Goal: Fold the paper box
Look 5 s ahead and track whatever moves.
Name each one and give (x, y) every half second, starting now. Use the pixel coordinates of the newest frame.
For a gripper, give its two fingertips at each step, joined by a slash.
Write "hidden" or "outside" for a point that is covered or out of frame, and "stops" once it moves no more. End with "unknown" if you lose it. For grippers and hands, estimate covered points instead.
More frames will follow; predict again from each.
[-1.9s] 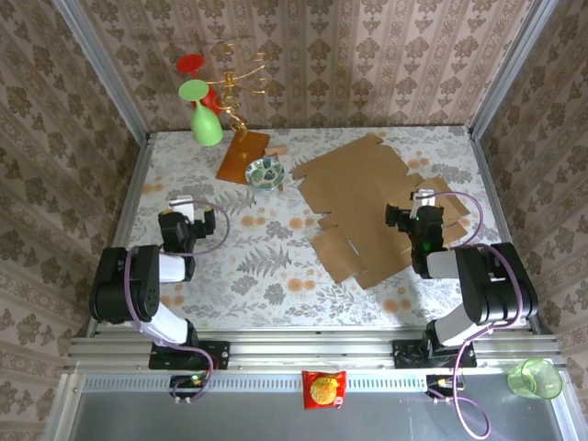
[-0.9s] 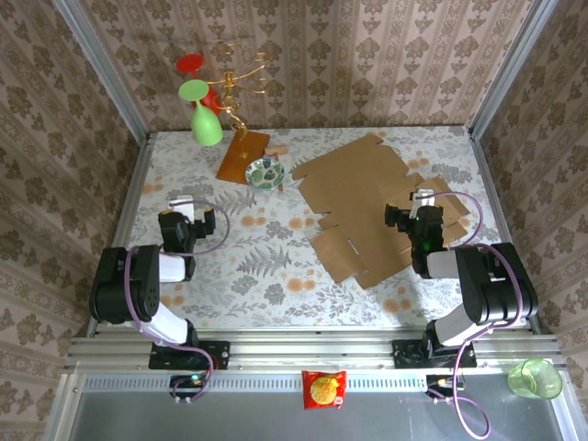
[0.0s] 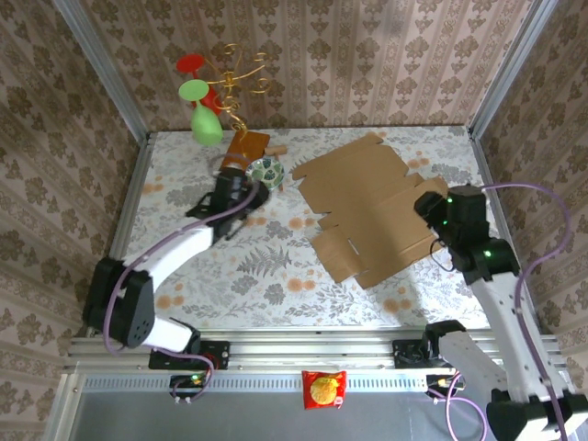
brown cardboard box: (373, 209) (373, 209) (373, 209) (372, 209) (371, 209) (371, 189) (388, 167) (401, 143) (413, 119) (433, 119) (401, 143)
robot's left gripper: (254, 195)/(263, 189) (337, 222)/(342, 220) (328, 230)/(332, 229) (327, 236)/(330, 235) (326, 236)/(329, 235) (315, 221)/(328, 218) (326, 188)/(339, 189) (308, 171)/(321, 171) (319, 161)/(332, 163) (303, 146)/(314, 143) (327, 174)/(336, 171)
robot's right gripper: (425, 200)/(441, 216) (400, 246)/(411, 263) (392, 258)/(401, 275) (383, 260)/(389, 276) (381, 270)/(384, 277) (390, 233)/(391, 233) (395, 192)/(396, 192) (401, 147)/(402, 148) (388, 141)/(388, 142) (395, 120)/(395, 120) (369, 113)/(369, 114)

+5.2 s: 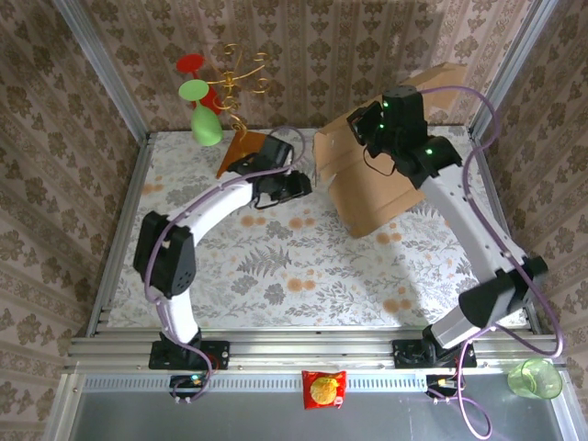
brown cardboard box: (384, 154) (370, 172) (367, 175) (366, 180) (365, 182) (363, 187) (363, 187) (361, 188) (361, 190) stops
robot's left gripper: (299, 193)/(309, 190) (275, 166)/(287, 159) (309, 154)/(315, 137) (322, 159)/(324, 140) (318, 151)/(319, 142) (314, 153)/(314, 152) (311, 152)/(311, 151) (307, 150)/(307, 150) (293, 154)/(297, 138) (315, 153)/(322, 141) (320, 163)/(328, 150)
robot's right gripper: (352, 118)/(352, 118) (339, 137)/(339, 138) (340, 143)/(340, 144) (340, 140)/(340, 141) (339, 141)/(339, 141) (357, 138)/(357, 156) (363, 135)/(361, 154) (362, 136)/(362, 136) (369, 141)/(369, 141) stops

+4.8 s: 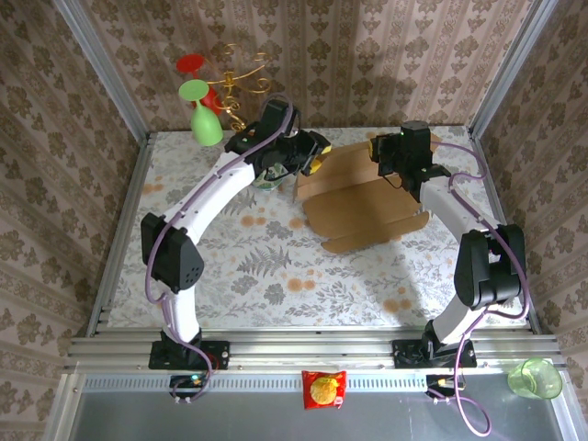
brown cardboard box: (364, 193) (360, 194) (360, 197) (370, 200) (368, 205) (368, 206) (368, 204) (368, 203) (369, 202) (367, 201) (363, 199)
robot's left gripper: (320, 162)/(328, 150) (323, 163)/(331, 151) (325, 157)/(333, 145) (265, 178)/(268, 173) (285, 209)/(290, 202) (300, 203)/(303, 197) (308, 199)/(309, 193) (311, 206)/(314, 200) (298, 222)/(306, 214) (270, 226)/(278, 218) (271, 200)/(278, 196)
robot's right gripper: (371, 143)/(371, 144) (369, 143)/(369, 143) (370, 147)/(370, 148) (380, 152)/(380, 153) (385, 154)/(385, 154) (388, 150)/(388, 151) (388, 148)/(388, 148) (385, 146)/(384, 146) (372, 149)/(372, 149) (366, 150)/(366, 151) (362, 160)/(362, 160)

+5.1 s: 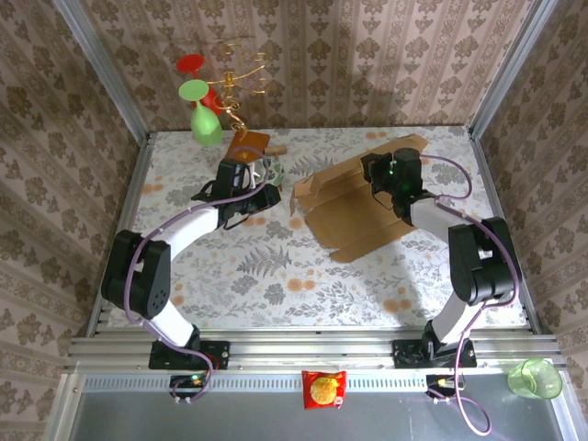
brown cardboard box: (362, 198) (362, 197) (364, 196) (373, 197) (375, 198) (375, 199) (373, 201) (372, 202) (370, 204) (364, 208) (351, 214)
robot's left gripper: (273, 199)/(279, 196) (276, 197)/(287, 198) (291, 193)/(301, 198) (303, 194)/(311, 199) (308, 189)/(317, 194) (310, 195)/(321, 199) (312, 193)/(323, 195) (309, 189)/(322, 191) (311, 187)/(318, 187) (309, 185)/(310, 185) (282, 191)/(283, 191)
robot's right gripper: (361, 159)/(361, 159) (355, 155)/(355, 155) (353, 151)/(353, 152) (354, 148)/(355, 148) (353, 152)/(353, 152) (353, 152)/(353, 153) (354, 154)/(354, 155) (354, 154)/(354, 155) (356, 155)/(356, 156) (357, 157)/(356, 159) (377, 151)/(379, 166)

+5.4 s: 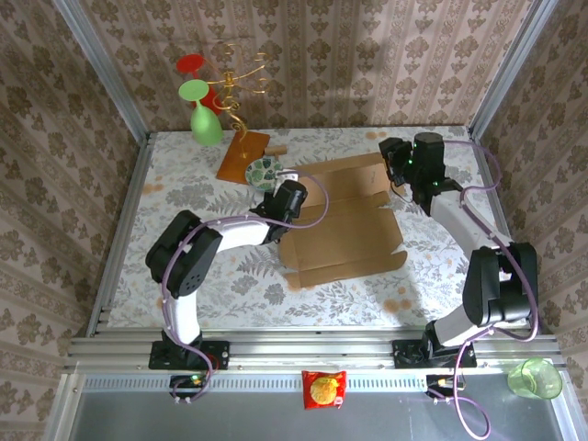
robot's right gripper: (382, 145)/(385, 157) (389, 147)/(394, 159) (381, 153)/(388, 165) (379, 157)/(382, 163) (389, 159)/(393, 171) (396, 186)/(403, 199) (389, 189)/(398, 201) (386, 191)/(395, 203) (380, 185)/(386, 195) (370, 189)/(375, 195) (369, 185)/(376, 195)

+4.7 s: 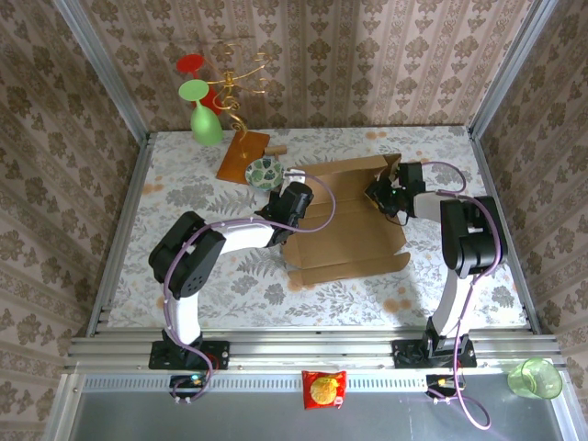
brown cardboard box: (345, 219) (338, 218) (325, 221) (321, 223) (317, 225) (315, 228) (315, 229) (320, 223) (324, 217) (324, 217) (319, 223)
robot's left gripper: (288, 190)/(289, 190) (281, 190)/(283, 190) (271, 188)/(272, 188) (270, 188)/(272, 188) (270, 188)/(271, 188) (270, 188)/(271, 188) (270, 188)/(271, 188) (271, 187)/(272, 188) (277, 177)/(278, 177) (277, 176)/(279, 176) (278, 182)/(279, 182)
robot's right gripper: (367, 192)/(372, 199) (379, 167)/(388, 177) (409, 172)/(416, 177) (390, 172)/(398, 176) (381, 189)/(386, 192) (375, 189)/(380, 192) (376, 191)/(379, 193) (376, 191)/(379, 193) (378, 168)/(381, 171) (378, 171)/(380, 174) (373, 185)/(377, 188)

